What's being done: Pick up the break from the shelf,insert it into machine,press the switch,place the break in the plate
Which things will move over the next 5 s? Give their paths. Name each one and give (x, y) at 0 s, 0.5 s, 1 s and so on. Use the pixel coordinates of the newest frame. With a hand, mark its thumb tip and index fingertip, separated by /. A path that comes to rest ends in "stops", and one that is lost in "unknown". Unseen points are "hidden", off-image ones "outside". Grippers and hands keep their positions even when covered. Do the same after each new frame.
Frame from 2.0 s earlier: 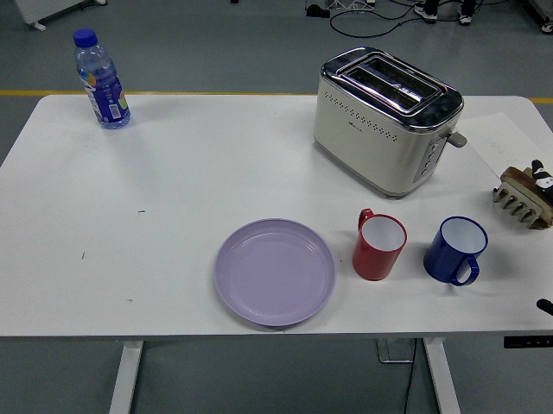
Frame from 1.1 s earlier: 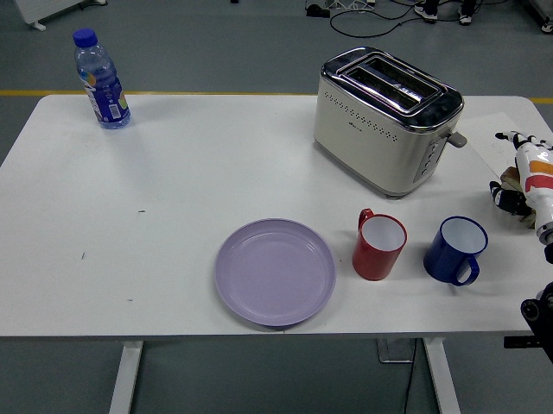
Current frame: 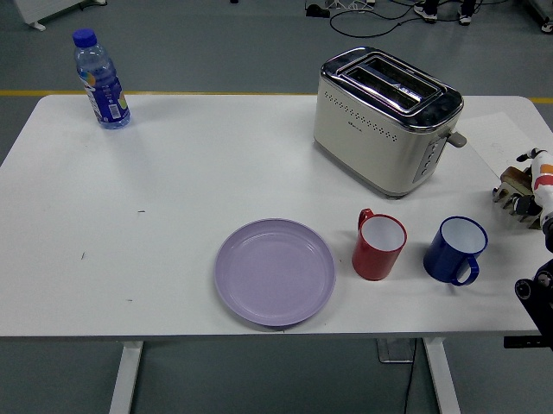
slice of bread: (524, 197) (524, 194) (524, 189) (534, 113) (499, 44) (423, 39) (392, 47) (392, 60) (391, 74) (384, 86) (383, 88)
five-fingered robot hand: (514, 196)/(518, 160) (523, 185)/(522, 164) (531, 170)/(529, 153) (551, 96)/(551, 72) (520, 32)/(518, 5) (437, 16)/(436, 2) (401, 20)/(397, 4) (399, 34)/(393, 14) (398, 59)/(393, 23) (404, 64)/(411, 10) (474, 66)/(490, 17)

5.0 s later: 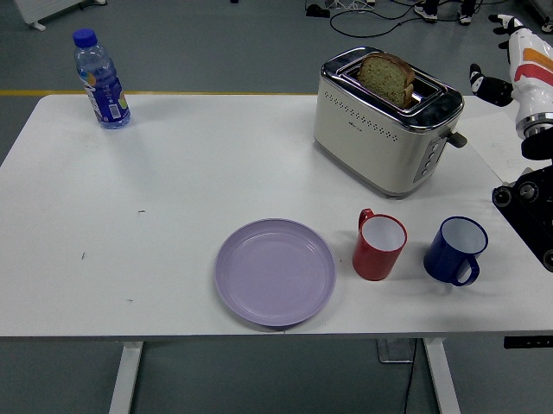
slice of bread: (383, 88) (383, 88) (383, 88) (381, 92) (380, 101) (381, 94) (382, 90) stops
gray toaster lever: (457, 140) (457, 140) (457, 140) (454, 145) (451, 153) (454, 146) (456, 141) (457, 140) hidden hidden hidden
five-fingered robot hand: (474, 66)/(490, 17) (489, 122)/(489, 97) (467, 149)/(466, 132) (458, 158)/(453, 142) (459, 165)/(455, 151) (465, 148)/(466, 129) (448, 104)/(471, 60) (405, 78)/(432, 23) (368, 75)/(383, 26) (382, 74)/(396, 40) (378, 75)/(389, 49)

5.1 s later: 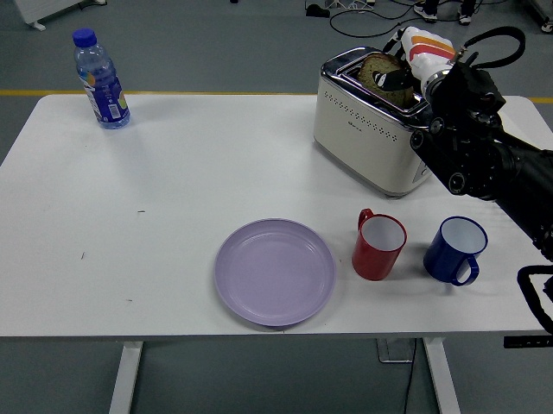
slice of bread: (383, 88) (383, 91) (385, 81) (372, 57) (349, 12) (302, 84) (275, 218) (275, 258) (265, 267) (271, 266) (271, 273)
five-fingered robot hand: (375, 75)/(385, 51) (385, 75)/(387, 57) (391, 59)/(387, 44) (365, 26)/(361, 11) (356, 0)/(354, 0) (314, 40)/(312, 31) (280, 177)/(273, 163) (280, 220)/(273, 208) (267, 230)/(260, 217) (263, 229)/(255, 210) (263, 206)/(261, 158)

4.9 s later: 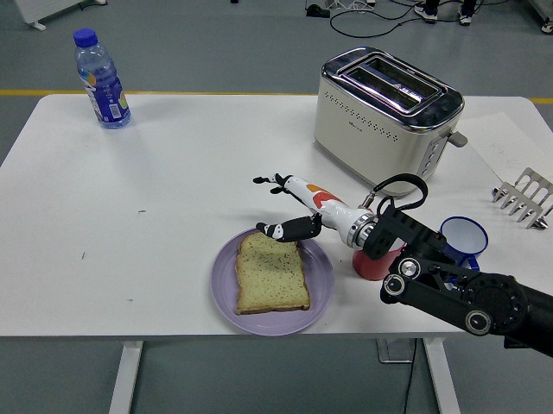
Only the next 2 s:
five-fingered robot hand: (257, 226)/(254, 180) (286, 129)/(288, 71) (493, 108)/(493, 48) (536, 155)/(551, 114) (549, 178)/(551, 138)

